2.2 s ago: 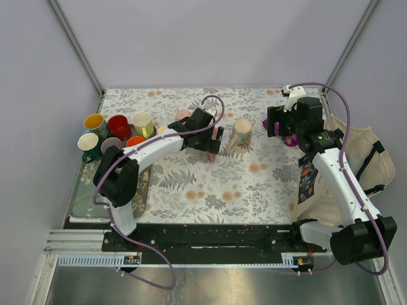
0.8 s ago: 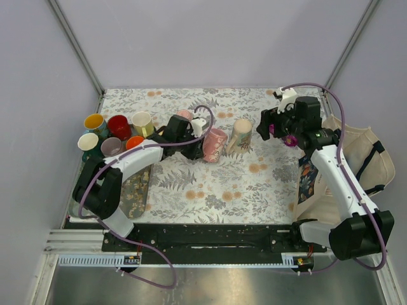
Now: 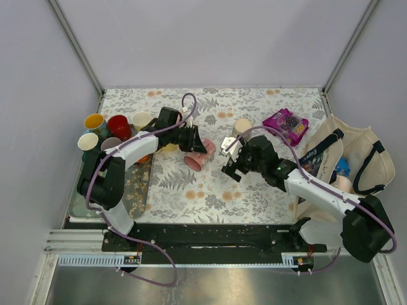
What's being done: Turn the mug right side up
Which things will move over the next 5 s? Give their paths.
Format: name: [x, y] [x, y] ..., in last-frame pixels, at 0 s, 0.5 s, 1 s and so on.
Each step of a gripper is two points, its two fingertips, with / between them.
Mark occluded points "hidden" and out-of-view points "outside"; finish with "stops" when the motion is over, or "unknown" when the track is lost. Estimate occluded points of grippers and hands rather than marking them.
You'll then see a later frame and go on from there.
pink patterned mug: [199, 155] [200, 150] [202, 148] [209, 155] [217, 164] [222, 171] [219, 173] [216, 175] stops
robot's left gripper: [205, 151]/[207, 152] [207, 139]/[208, 138] [206, 132]/[207, 130] [199, 132]/[206, 124] [180, 131]/[191, 128] [169, 138]/[182, 143] [169, 143]/[179, 156] [187, 144]/[185, 162] [210, 160]/[202, 171] [207, 167]/[203, 172] [207, 165]/[206, 174]
robot's right gripper: [225, 171]/[234, 151] [204, 164]/[216, 147] [204, 150]/[214, 140] [207, 139]/[207, 139] [217, 146]/[217, 146] [225, 164]/[225, 163] [220, 167]/[219, 159] [241, 159]/[248, 141] [258, 166]/[275, 151] [254, 160]/[271, 147] [253, 159]/[269, 147]

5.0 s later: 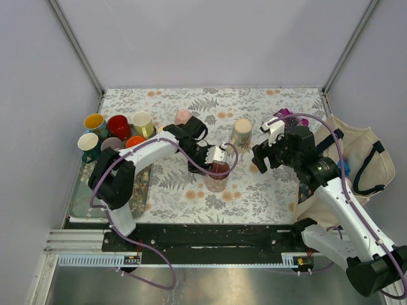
pink patterned mug: [216, 175] [215, 172] [189, 162] [133, 144] [88, 135] [87, 161] [93, 177] [88, 174] stops
robot's left gripper: [207, 165]/[205, 174] [207, 170]/[206, 173] [191, 156]/[192, 159] [139, 134]/[142, 135] [80, 147]/[85, 146] [83, 174]/[88, 173] [93, 188]/[97, 187] [85, 182]/[89, 182] [81, 186]/[88, 185] [76, 193]/[85, 193] [68, 186]/[78, 185]
robot's right gripper: [253, 160]/[269, 147] [252, 159]/[269, 146] [248, 156]/[264, 146] [239, 146]/[255, 137] [238, 145]/[253, 137] [236, 141]/[251, 133] [234, 142]/[249, 134] [234, 141]/[249, 134] [235, 146]/[250, 139] stops

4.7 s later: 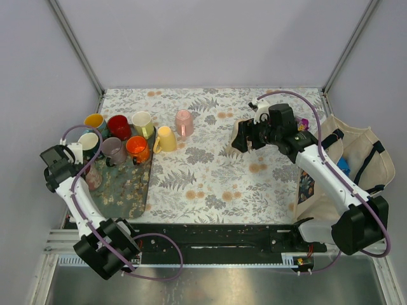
tall cream printed mug: [240, 137] [240, 137] [238, 138] [232, 141] [226, 145] [227, 144] [227, 144] [228, 147] [228, 153] [228, 157] [227, 154]
robot's left gripper: [68, 187]/[78, 187] [64, 183]/[80, 181] [85, 156]/[111, 156] [139, 125]/[158, 128] [185, 140]/[193, 156] [212, 144]/[213, 156] [217, 141]/[218, 150] [218, 148]/[218, 151] [214, 157]/[215, 160] [219, 166]/[220, 167] [218, 162]/[219, 162]
robot's right gripper: [232, 144]/[247, 138] [235, 136]/[251, 130] [236, 122]/[253, 118] [228, 135]/[244, 133] [232, 138]/[247, 130] [246, 159]/[261, 145] [249, 164]/[264, 150] [249, 163]/[264, 150] [248, 164]/[263, 150] [245, 174]/[255, 157] [238, 180]/[241, 160]

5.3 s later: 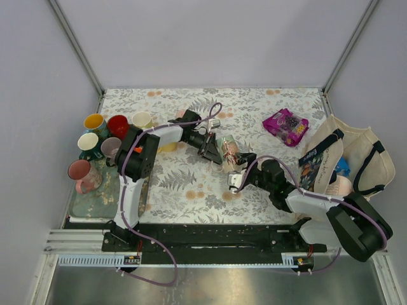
tall cream printed mug: [228, 153] [231, 149] [235, 153] [238, 162] [237, 164] [233, 157] [233, 156] [230, 159] [227, 162] [220, 167] [211, 171]
robot's left gripper: [221, 162]/[222, 162] [226, 158]/[226, 155] [227, 158]/[227, 151] [226, 150]/[225, 145] [206, 146]/[216, 155] [186, 131]/[200, 143] [191, 143]/[203, 155] [191, 144]/[205, 155] [190, 148]/[199, 160] [183, 151]/[188, 170] [187, 157]/[188, 177]
robot's right gripper: [233, 171]/[235, 153] [233, 165]/[233, 157] [237, 157]/[237, 157] [240, 156]/[240, 156] [236, 154]/[236, 154] [232, 148]/[232, 145] [231, 149]/[235, 134] [236, 140]/[248, 131] [238, 145]/[239, 144] [222, 153]/[222, 153] [210, 160]/[213, 151]

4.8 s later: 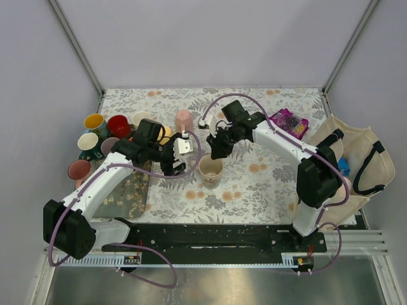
tall cream printed mug: [211, 171] [211, 172] [214, 175] [184, 164] [144, 168] [133, 169] [121, 170] [112, 170] stops
robot's left gripper: [184, 155]/[186, 174] [195, 158]/[194, 176] [202, 172]/[201, 176] [172, 163]/[173, 167] [133, 180]/[136, 182] [112, 186]/[116, 186] [106, 182]/[110, 182] [100, 189]/[112, 191] [87, 161]/[107, 163] [103, 162]/[126, 162] [109, 166]/[131, 166]
robot's right gripper: [212, 159]/[213, 155] [218, 154]/[224, 142] [249, 142]/[259, 130] [244, 139]/[256, 129] [244, 131]/[257, 123] [241, 128]/[254, 121] [240, 125]/[253, 118] [239, 126]/[252, 119] [211, 123]/[222, 114] [187, 109]/[200, 104] [183, 113]/[196, 107]

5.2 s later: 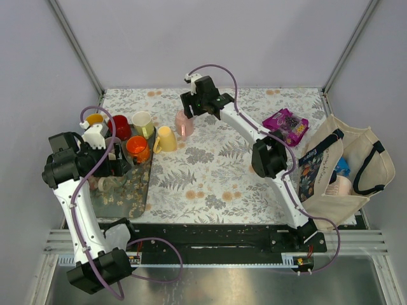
plain light pink mug: [184, 123] [196, 138] [215, 157] [216, 157] [217, 157] [217, 155] [216, 135] [220, 138] [222, 141] [228, 153] [235, 165]
robot's left gripper: [109, 166]/[131, 166] [117, 147]/[137, 151] [166, 133]/[181, 147] [199, 159]/[209, 175] [206, 161]/[211, 168] [209, 166]/[210, 168] [209, 145]/[210, 146] [218, 147]/[218, 145] [218, 149]/[218, 141] [213, 135]/[220, 133] [182, 124]/[198, 130]
robot's right gripper: [185, 114]/[198, 109] [197, 127]/[210, 121] [216, 138]/[230, 133] [251, 134]/[268, 129] [250, 159]/[268, 151] [251, 155]/[268, 146] [235, 158]/[244, 139] [223, 146]/[227, 130] [228, 137]/[229, 135] [237, 155]/[237, 153] [237, 166]/[237, 164]

